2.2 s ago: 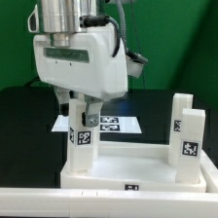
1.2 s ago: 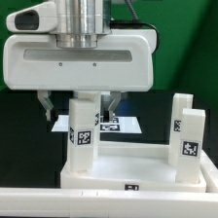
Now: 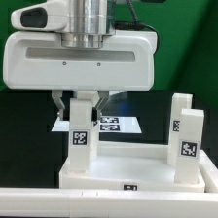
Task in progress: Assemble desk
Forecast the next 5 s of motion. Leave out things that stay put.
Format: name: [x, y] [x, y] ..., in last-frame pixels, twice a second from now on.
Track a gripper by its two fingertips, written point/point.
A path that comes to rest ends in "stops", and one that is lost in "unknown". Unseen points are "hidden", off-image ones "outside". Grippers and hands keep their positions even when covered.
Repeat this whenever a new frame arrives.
white desk leg: [80, 137] [81, 137] [84, 137] [85, 138] [85, 138] [85, 138] [85, 138] [85, 138] stops
white desk top with attached legs: [133, 164] [135, 163] [137, 162] stops
gripper: [69, 120]/[89, 120] [71, 119]/[90, 122] [80, 119]/[92, 124] [83, 119]/[92, 125] [75, 118]/[105, 128] [70, 120]/[112, 124] [63, 122]/[108, 122] [66, 124]/[101, 122] [74, 123]/[94, 123] [73, 123]/[91, 125] [77, 123]/[89, 127]

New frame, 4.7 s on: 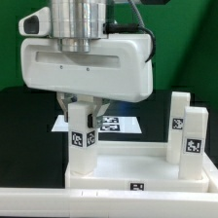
white desk leg: [82, 138] [84, 139] [85, 139] [86, 139] stops
gripper: [75, 123]/[91, 126] [79, 123]/[89, 127] [82, 123]/[88, 128] [83, 121]/[89, 130] [76, 120]/[106, 129] [69, 122]/[111, 126] [65, 124]/[111, 124] [69, 124]/[101, 124] [75, 124]/[95, 124] [80, 123]/[96, 126] [84, 123]/[93, 128]

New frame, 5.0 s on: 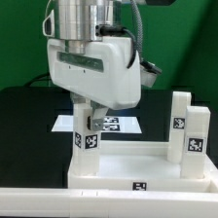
gripper: [84, 123]/[93, 128] [88, 123]/[90, 128] [86, 120]/[94, 132] [76, 121]/[107, 130] [66, 123]/[108, 127] [64, 125]/[109, 125] [77, 125]/[97, 125] [77, 124]/[96, 126] [79, 123]/[94, 127] [82, 123]/[90, 128] [86, 123]/[86, 129]

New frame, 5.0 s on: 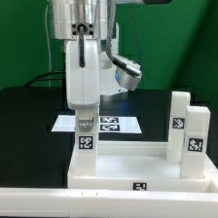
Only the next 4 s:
white desk leg: [86, 140] [86, 140] [86, 140] [86, 140] [86, 140] [86, 140] [76, 139] [74, 139] [74, 139]
white desk top with attached legs: [138, 162] [138, 162] [138, 162] [138, 162] [138, 162] [138, 162] [132, 164] stops
gripper: [86, 123]/[86, 129] [82, 121]/[94, 132] [72, 122]/[105, 130] [65, 125]/[109, 127] [64, 126]/[107, 126] [75, 126]/[96, 126] [68, 123]/[87, 126] [61, 122]/[86, 127] [67, 93]/[105, 97]

